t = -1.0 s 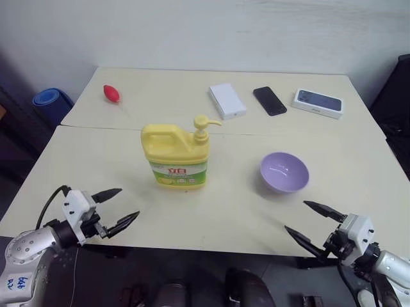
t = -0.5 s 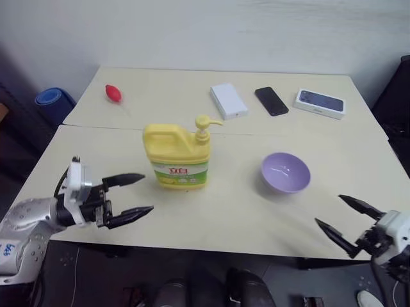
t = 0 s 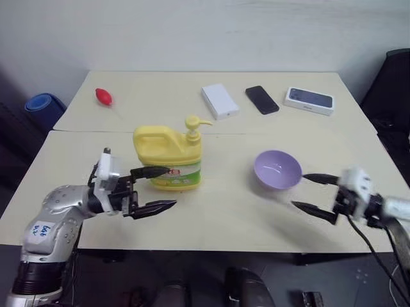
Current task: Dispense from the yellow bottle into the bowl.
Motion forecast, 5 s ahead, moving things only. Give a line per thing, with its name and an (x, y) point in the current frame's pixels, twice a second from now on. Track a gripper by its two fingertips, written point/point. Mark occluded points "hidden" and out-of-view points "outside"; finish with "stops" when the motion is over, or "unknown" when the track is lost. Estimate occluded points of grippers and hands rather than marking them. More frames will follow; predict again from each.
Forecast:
purple bowl: (283, 172) (283, 172) (275, 171) (254, 162) (247, 152) (242, 144) (240, 143) (239, 142) (238, 141) (238, 143) (268, 158)
left gripper: (170, 169)/(177, 201) (175, 171)/(184, 203) (166, 165)/(174, 196) (184, 104)/(187, 116) (203, 109)/(203, 111) (204, 112)/(204, 114) (205, 113)/(205, 115) (207, 113)/(207, 116) (208, 115)/(208, 118) (198, 113)/(198, 116) (151, 88)/(151, 91)
right gripper: (302, 176)/(291, 202) (264, 178)/(258, 196) (267, 181)/(261, 186) (252, 177)/(246, 186) (244, 169)/(240, 178) (240, 162)/(235, 171) (238, 162)/(233, 171) (237, 161)/(233, 170) (237, 160)/(233, 169) (238, 161)/(233, 171) (264, 173)/(259, 182)

